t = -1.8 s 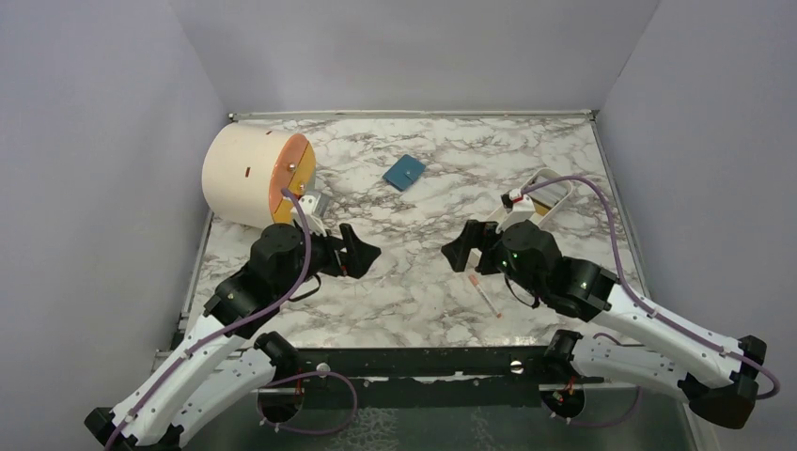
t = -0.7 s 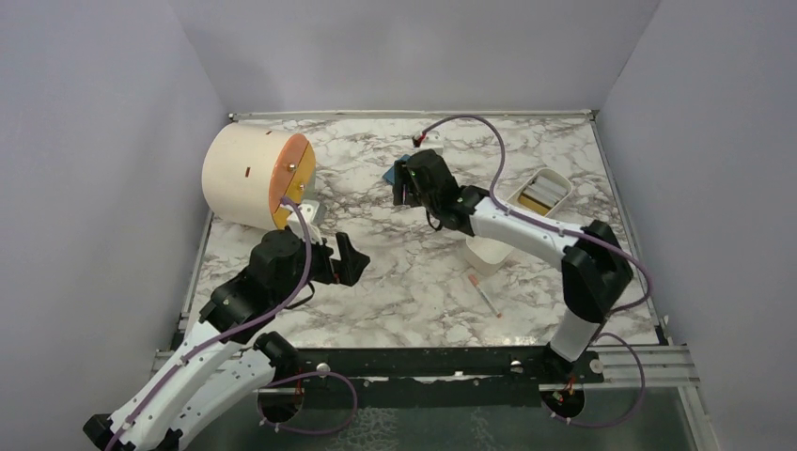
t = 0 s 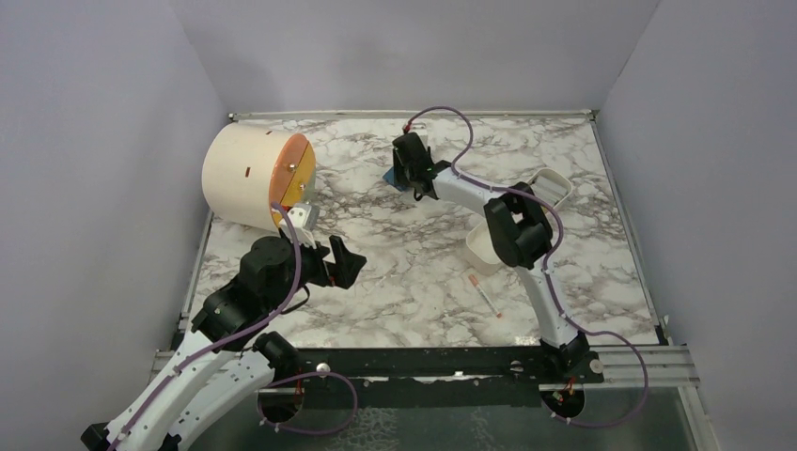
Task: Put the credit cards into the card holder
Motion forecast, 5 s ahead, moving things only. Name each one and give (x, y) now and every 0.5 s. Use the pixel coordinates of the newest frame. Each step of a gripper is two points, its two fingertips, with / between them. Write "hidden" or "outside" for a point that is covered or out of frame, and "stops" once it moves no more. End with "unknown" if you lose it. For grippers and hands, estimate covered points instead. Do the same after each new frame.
blue card holder: (403, 172) (406, 181) (402, 224) (402, 248) (403, 249) (403, 250) (403, 255) (403, 260) stops
robot's left gripper: (331, 249)/(364, 257) (337, 254)/(369, 259) (342, 257)/(371, 259) (341, 255)/(369, 256) (340, 258)/(368, 259) (340, 258)/(368, 259) (347, 272)/(373, 270) (357, 277)/(383, 274) (361, 278)/(385, 272) (365, 273)/(389, 270) (372, 263)/(392, 262)
robot's right gripper: (399, 178)/(415, 177) (408, 190)/(418, 188) (404, 228)/(412, 223) (406, 254)/(418, 251) (402, 248)/(416, 249) (412, 253)/(417, 253) (417, 254)/(419, 253) (402, 238)/(403, 237) (406, 248)/(407, 248) (428, 255)/(429, 254) (433, 262)/(435, 261)

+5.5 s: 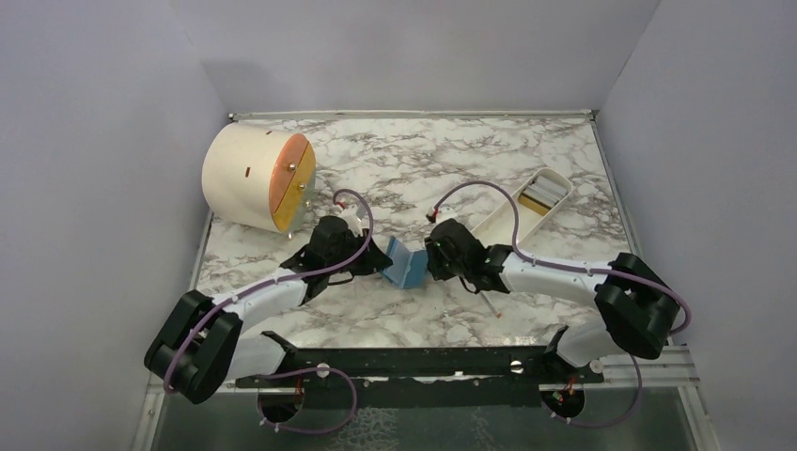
blue card holder: (405, 265) (403, 272) (402, 278) (401, 284) stops
robot's left gripper: (391, 260)/(391, 260) (378, 267)/(378, 267) (373, 272)/(374, 272) (381, 281)/(381, 281) (382, 283)/(382, 283) (382, 283)/(382, 283) (380, 286)/(380, 286) stops
robot's right gripper: (429, 265)/(436, 263) (411, 256)/(424, 253) (392, 270)/(398, 269) (396, 280)/(400, 279) (394, 279)/(398, 278) (393, 280)/(398, 278) (387, 272)/(407, 267) (378, 270)/(398, 266) (381, 272)/(399, 270) (379, 274)/(398, 271) (395, 273)/(412, 270)

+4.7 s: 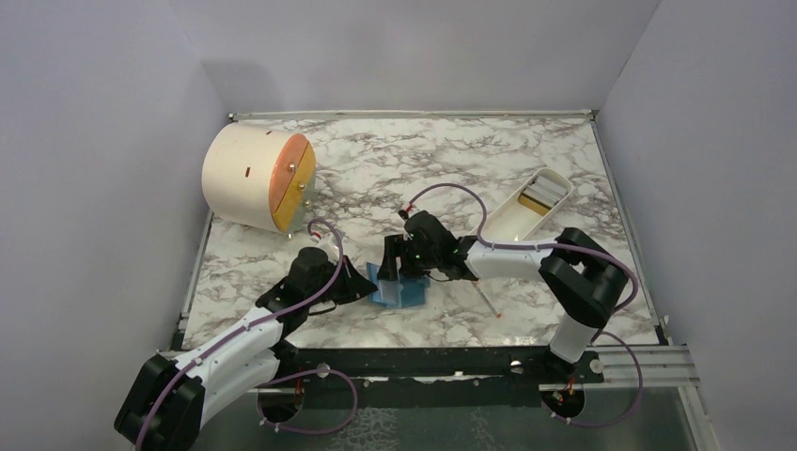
robot's right gripper: (379, 276)/(399, 272) (407, 275)/(420, 272) (421, 270)/(436, 266) (406, 240)/(422, 234) (457, 191)/(476, 184) (516, 183)/(535, 177) (524, 210)/(538, 201) (528, 198)/(541, 188) (536, 196)/(542, 190) stops

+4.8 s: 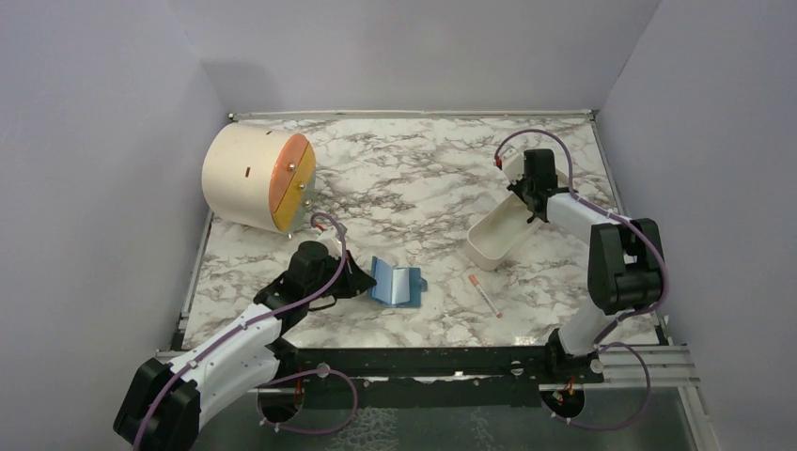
gold credit card with black stripe: hidden hidden (536, 201) (536, 201) (536, 200) (538, 198) (537, 197) (536, 197) (490, 214) (449, 244) (423, 263)
robot's right gripper: (539, 194)/(540, 192) (537, 188)/(538, 187) (534, 190)/(535, 189) (534, 195)/(535, 195) (534, 196)/(535, 195) (536, 188)/(538, 188) (540, 181)/(541, 180) (536, 190)/(538, 189) (502, 193)/(503, 193) (452, 236)/(453, 236) (438, 252)/(438, 253)

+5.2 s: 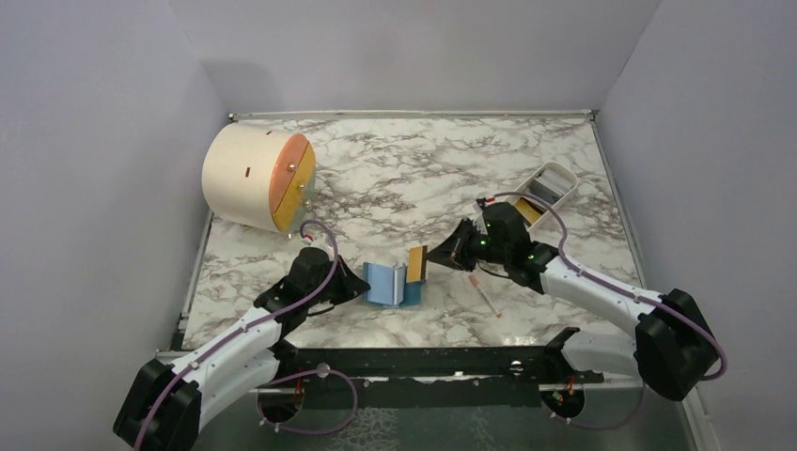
gold credit card with black stripe: (416, 264) (400, 281) (401, 285) (399, 288) (397, 288) (394, 289) (390, 289) (386, 292) stops
robot's right gripper: (426, 257)/(427, 257) (408, 271)/(409, 272) (406, 276)/(407, 276) (405, 281)/(406, 281) (401, 282)/(402, 282) (400, 281)/(401, 282) (396, 280)/(397, 280) (392, 286)/(394, 287) (391, 288)/(401, 291) (387, 295)/(393, 297) (388, 287)/(397, 288)

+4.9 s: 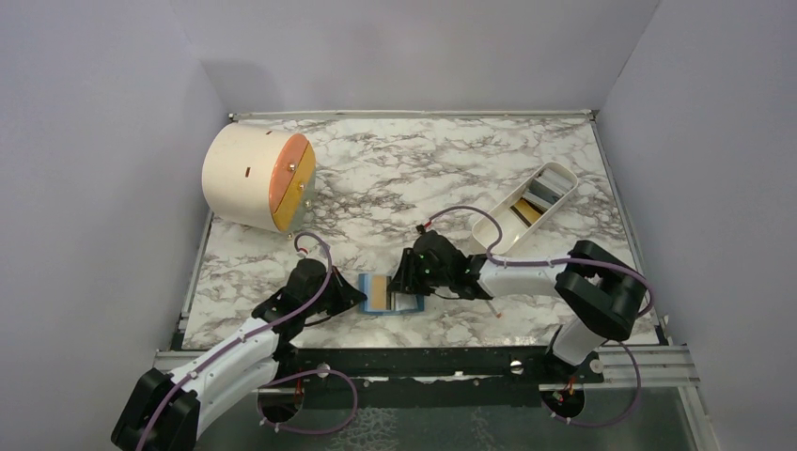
blue card holder: (391, 294) (391, 294) (391, 294) (392, 293) (394, 292) (395, 292) (393, 292) (389, 288) (382, 280) (385, 280) (389, 281)
gold credit card with black stripe: (381, 293) (380, 292) (380, 292) (381, 292) (382, 291) (383, 289) (381, 290) (377, 285) stops
robot's left gripper: (365, 296)/(365, 296) (366, 295)/(366, 295) (365, 294)/(365, 294) (365, 293)/(367, 292) (369, 289)/(371, 288) (374, 287)/(374, 287) (373, 292)/(375, 291) (372, 287)/(372, 287) (365, 279)/(366, 279) (370, 279)/(370, 278) (378, 279)/(378, 279)

